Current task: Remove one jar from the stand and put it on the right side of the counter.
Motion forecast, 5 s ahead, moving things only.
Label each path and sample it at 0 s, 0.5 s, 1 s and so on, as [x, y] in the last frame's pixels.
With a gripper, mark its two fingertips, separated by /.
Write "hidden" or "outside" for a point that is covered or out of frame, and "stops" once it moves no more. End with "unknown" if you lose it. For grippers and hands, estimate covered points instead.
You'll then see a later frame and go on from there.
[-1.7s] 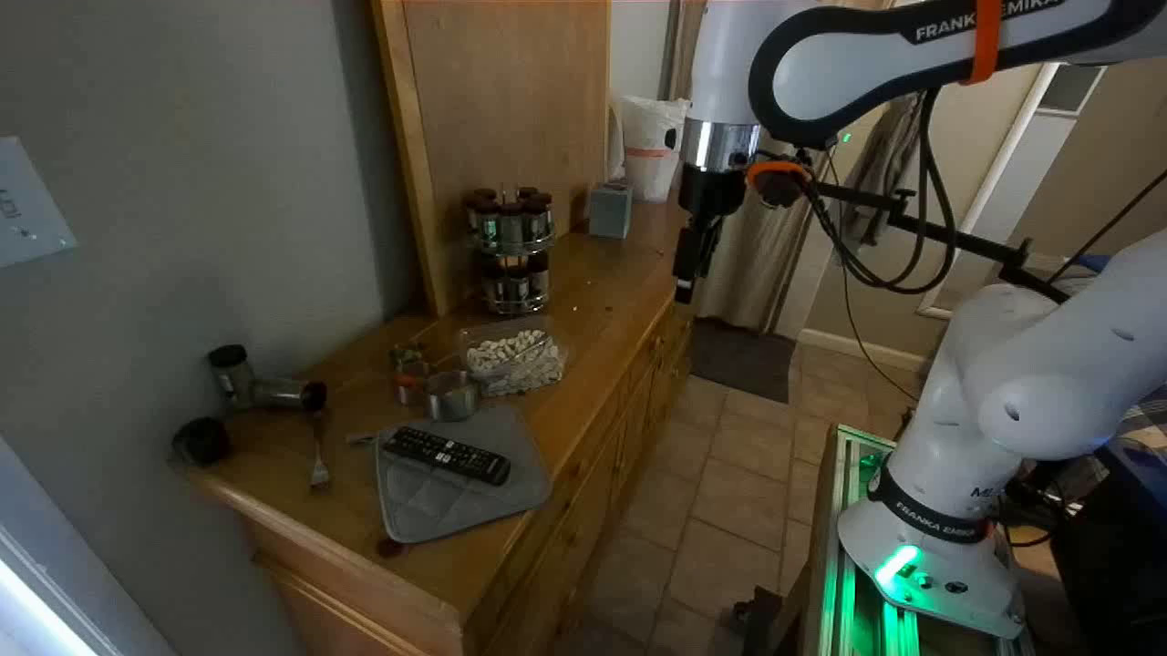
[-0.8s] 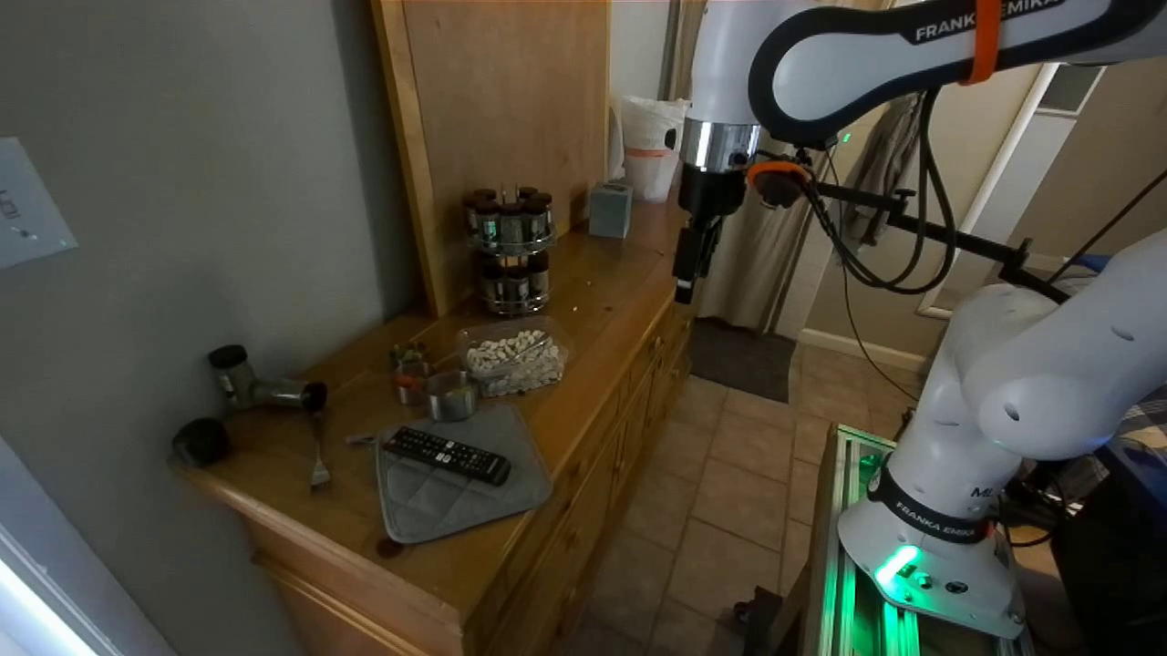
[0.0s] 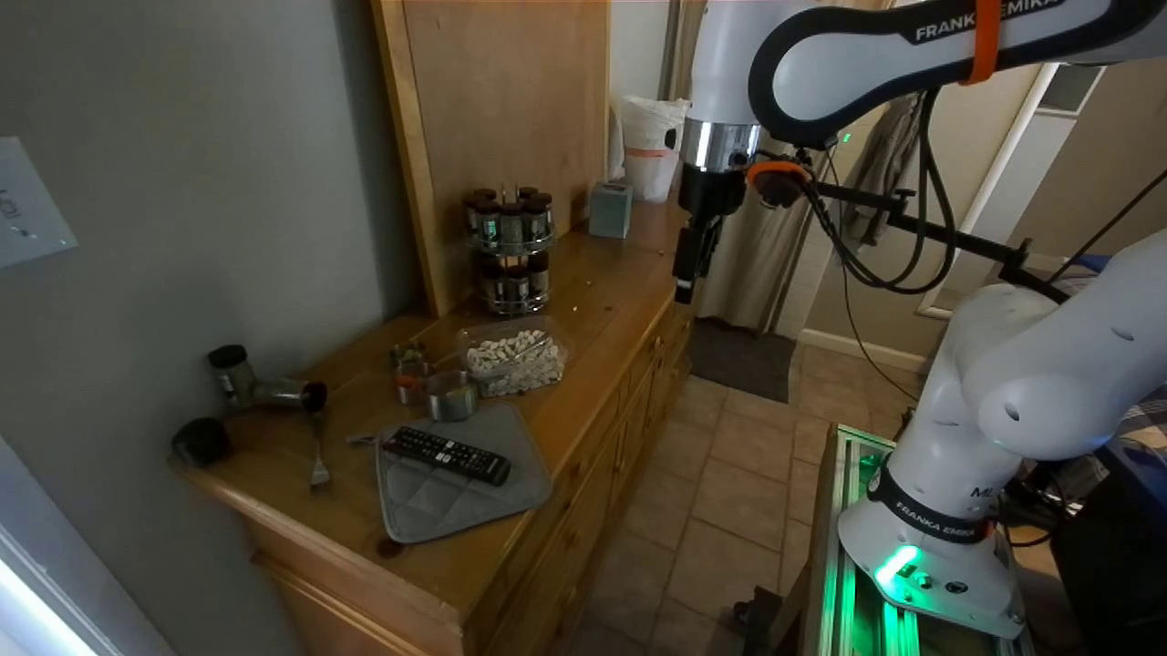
gripper: [700, 275]/[684, 299] [700, 275]/[684, 299] [700, 275]/[684, 299] [700, 275]/[684, 299] [700, 275]/[684, 299] [670, 249]/[651, 271] [615, 211]/[578, 219] [599, 181]/[553, 178] [602, 186]/[562, 196] [596, 188]/[558, 200] [590, 194]/[554, 206]

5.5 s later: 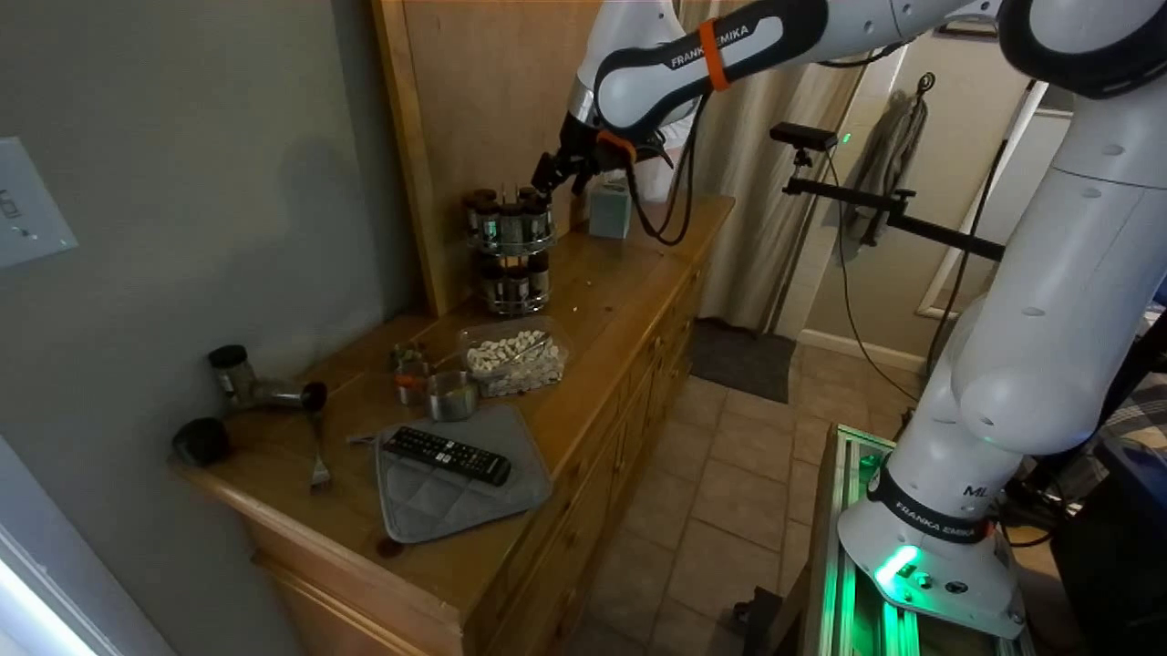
spice jar with black lid: [534, 224] [534, 224] [534, 224] [533, 224] [533, 221] [534, 215] [544, 205] [579, 182] [606, 169] [591, 211] [589, 239]
gripper: [575, 193]/[542, 204] [559, 200]/[533, 210] [551, 206]/[531, 215] [547, 207]/[526, 215] [543, 209]/[525, 216] [542, 210]/[526, 216] [552, 191]/[534, 195] [588, 161]/[568, 163] [624, 158]/[603, 156] [600, 206]/[581, 205] [603, 225]/[584, 225]

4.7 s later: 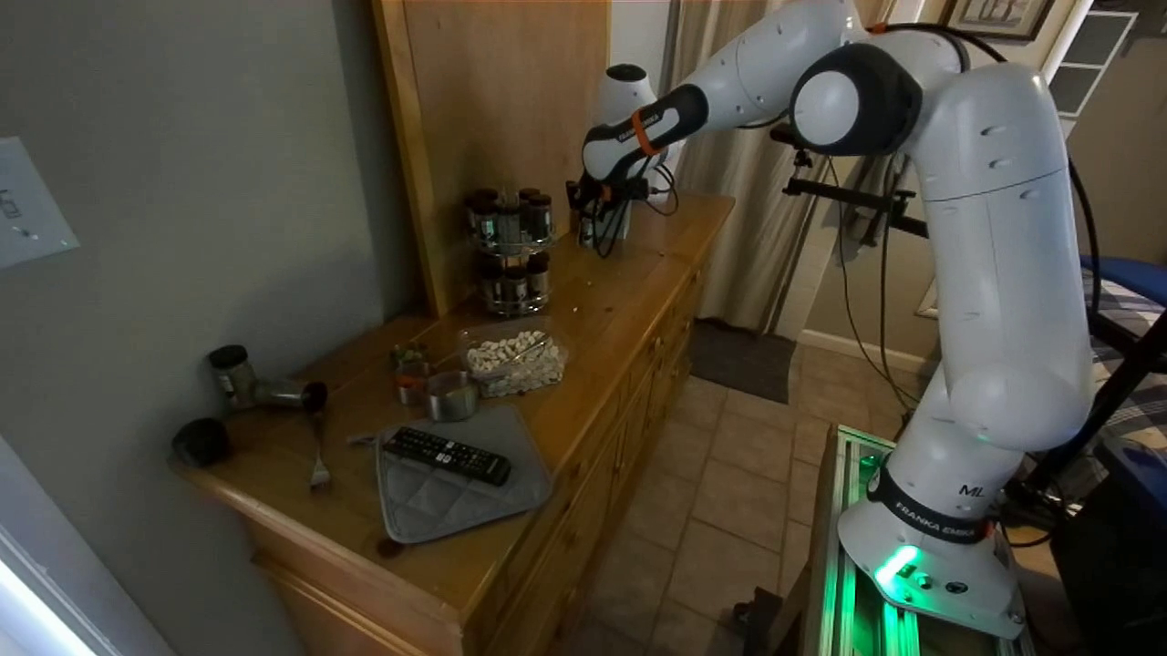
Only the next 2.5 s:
spice jar with black lid: [587, 228] [591, 248] stops
gripper: [600, 218]/[581, 218] [602, 230]/[584, 230] [602, 242]/[583, 242] [603, 236]/[575, 237] [632, 217]/[598, 225] [678, 177]/[649, 189]

